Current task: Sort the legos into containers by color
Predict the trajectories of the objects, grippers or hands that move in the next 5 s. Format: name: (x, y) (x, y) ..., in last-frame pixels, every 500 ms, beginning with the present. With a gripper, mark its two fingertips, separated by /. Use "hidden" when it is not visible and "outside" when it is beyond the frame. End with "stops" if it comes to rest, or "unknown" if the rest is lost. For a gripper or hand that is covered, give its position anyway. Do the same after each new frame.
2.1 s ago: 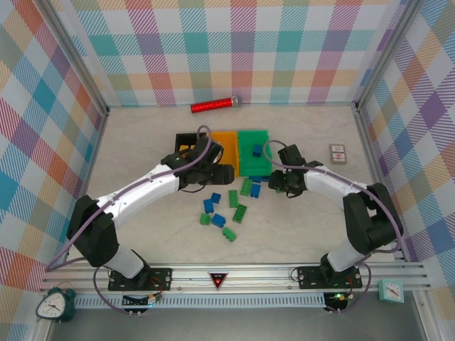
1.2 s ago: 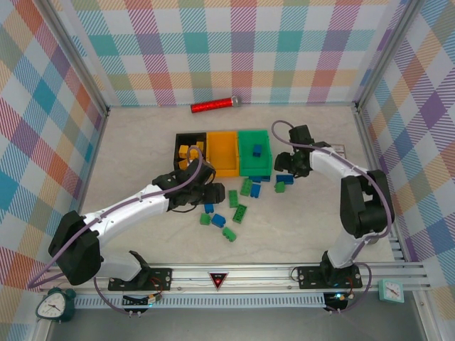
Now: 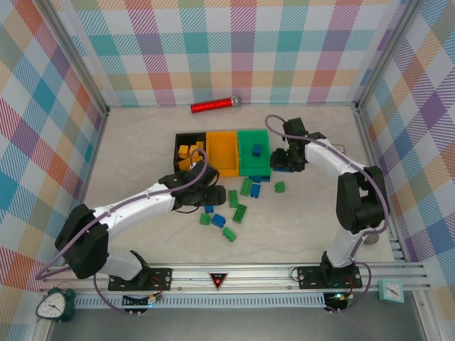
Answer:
long blue lego brick: (283, 167) hidden hidden hidden (252, 165) stops
long green lego brick: (240, 213) (240, 213) hidden hidden hidden hidden hidden (214, 150) stops
robot's left gripper: (205, 197)/(221, 196) (225, 204)/(241, 206) (232, 212)/(247, 216) (234, 216)/(243, 218) (240, 211)/(246, 213) (227, 176)/(234, 177) (212, 143)/(227, 144) (204, 170)/(220, 171) (193, 193)/(210, 192) (195, 200)/(211, 199) (196, 201)/(211, 200)
robot's right gripper: (274, 165)/(287, 167) (249, 135)/(264, 136) (251, 143)/(268, 144) (258, 152)/(276, 153) (271, 171)/(289, 172) (279, 187)/(297, 189) (277, 194)/(295, 197) (268, 197)/(285, 200) (255, 194)/(272, 195) (249, 189)/(266, 190) (253, 189)/(260, 189)

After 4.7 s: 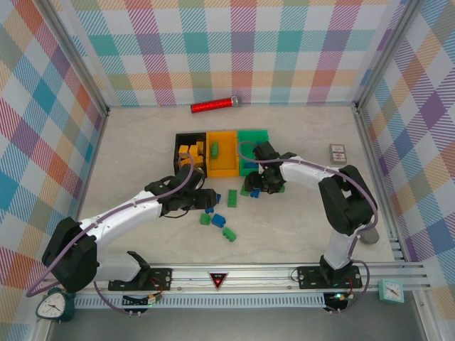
green bin: (255, 153) (255, 153) (255, 153) (255, 153) (254, 152) (253, 150) (252, 144) stops
long blue lego brick: (252, 165) (252, 165) (252, 165) (252, 165) hidden hidden (252, 153) stops
blue lego brick: (255, 191) (256, 181) (256, 163) (254, 153) hidden (246, 143) (243, 139) (242, 138) (242, 138) (242, 138) hidden
robot's right gripper: (249, 189)/(264, 189) (254, 188)/(261, 188) (253, 147)/(260, 147) (247, 139)/(262, 140) (252, 174)/(267, 174) (251, 158)/(266, 158) (252, 161)/(267, 161) (260, 177)/(272, 176) (263, 180)/(271, 180) (260, 166)/(267, 166) (246, 141)/(253, 141)

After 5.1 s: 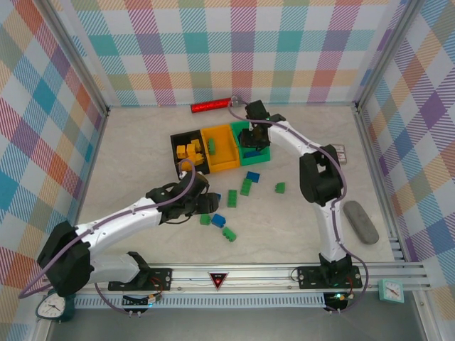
black bin: (190, 154) (190, 154) (189, 158) (187, 164) (181, 161) stops
yellow bin: (220, 148) (220, 149) (221, 153) (219, 158) (212, 155) stops
green bin: (251, 142) (251, 144) (252, 149) (250, 153) (242, 149) stops
long blue lego brick: (252, 153) hidden hidden hidden (242, 160) hidden (247, 156) stops
long green lego brick: (211, 146) (211, 147) (213, 151) (210, 157) (202, 152) stops
robot's right gripper: (245, 143)/(252, 143) (247, 154)/(254, 154) (245, 157)/(259, 156) (246, 170)/(260, 167) (237, 156)/(251, 155) (239, 157)/(253, 156) (247, 165)/(262, 163) (247, 177)/(263, 178) (244, 174)/(260, 175) (243, 172)/(259, 173) (251, 185)/(267, 186)

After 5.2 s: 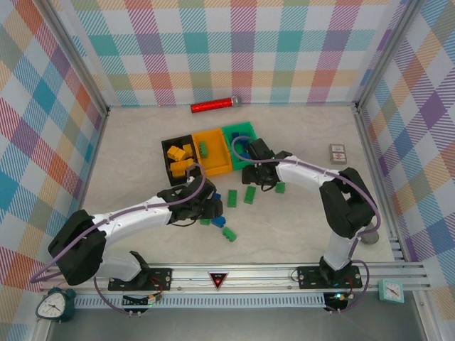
blue lego brick: hidden (250, 174) (249, 174) hidden hidden hidden hidden (237, 149) stops
robot's left gripper: (202, 210)/(218, 209) (200, 207)/(216, 206) (200, 207)/(216, 207) (200, 209)/(216, 208) (200, 208)/(216, 208) (200, 210)/(216, 209) (201, 209)/(217, 208) (200, 211)/(216, 210) (201, 207)/(216, 208) (206, 208)/(215, 209) (210, 196)/(215, 197)
robot's right gripper: (248, 179)/(264, 179) (248, 172)/(264, 172) (243, 174)/(257, 171) (244, 175)/(256, 172) (245, 183)/(251, 181) (247, 172)/(253, 170) (237, 150)/(248, 148) (250, 173)/(262, 171) (255, 178)/(267, 177) (257, 180)/(269, 179) (258, 181)/(271, 180)

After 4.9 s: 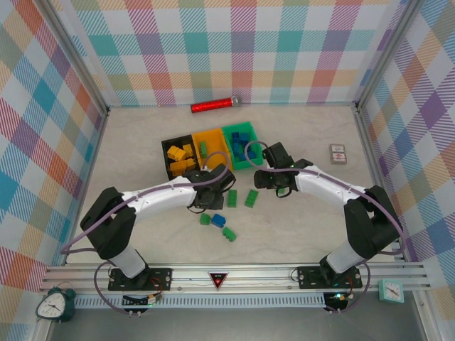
small blue lego brick: hidden (216, 196) (216, 196) (216, 196) (216, 196) hidden hidden hidden hidden (244, 153) (248, 151)
robot's left gripper: (208, 202)/(213, 202) (227, 165)/(232, 166) (232, 140)/(245, 140) (221, 158)/(236, 157) (205, 191)/(221, 192) (208, 196)/(224, 198) (211, 200)/(221, 201) (212, 198)/(220, 199) (232, 158)/(241, 159) (233, 147)/(247, 148) (210, 167)/(225, 167)
robot's right gripper: (258, 181)/(271, 180) (264, 189)/(276, 189) (270, 196)/(282, 196) (268, 199)/(280, 199) (261, 197)/(274, 197) (260, 198)/(272, 198) (260, 195)/(272, 195) (260, 195)/(272, 195) (261, 197)/(273, 197) (264, 199)/(276, 200) (254, 205)/(266, 204)

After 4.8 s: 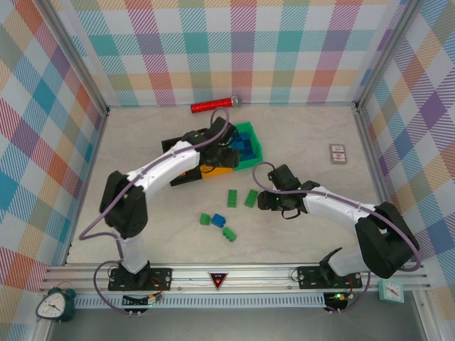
blue lego brick: (218, 220) (218, 220) (218, 220) hidden hidden hidden hidden hidden hidden (237, 156) (237, 156)
robot's left gripper: (219, 161)/(233, 161) (198, 180)/(212, 179) (185, 195)/(199, 192) (182, 195)/(196, 192) (182, 196)/(196, 193) (181, 196)/(195, 192) (180, 197)/(194, 193) (177, 198)/(191, 195) stops
robot's right gripper: (261, 203)/(273, 203) (236, 211)/(248, 207) (218, 220)/(228, 212) (213, 226)/(223, 217) (214, 227)/(223, 219) (216, 222)/(222, 216) (236, 178)/(244, 176) (245, 145)/(254, 146) (241, 149)/(253, 150) (264, 180)/(277, 181) (273, 186)/(287, 186)

